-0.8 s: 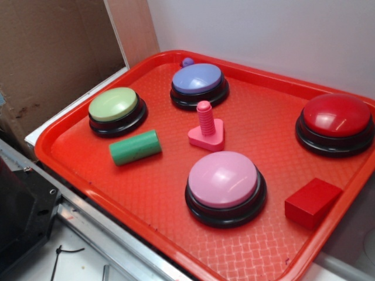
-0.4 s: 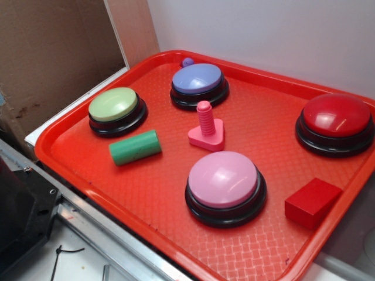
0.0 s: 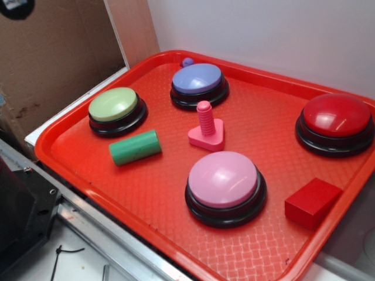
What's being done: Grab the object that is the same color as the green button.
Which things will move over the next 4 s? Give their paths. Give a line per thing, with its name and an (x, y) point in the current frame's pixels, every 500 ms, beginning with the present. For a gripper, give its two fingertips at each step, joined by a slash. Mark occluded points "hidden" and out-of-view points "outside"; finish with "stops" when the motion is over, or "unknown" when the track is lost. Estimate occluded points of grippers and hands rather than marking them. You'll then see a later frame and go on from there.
green cylinder: (135, 148) (135, 148) (135, 148) (135, 148) (135, 148) (135, 148) (133, 151) (107, 115) (66, 50)
gripper: (19, 17)/(12, 5) (34, 39)/(27, 24) (50, 60)/(42, 43) (79, 80)/(68, 62) (117, 130)/(105, 104) (129, 163)/(119, 131) (125, 181)/(118, 146) (108, 153)/(94, 123) (83, 90)/(54, 74)

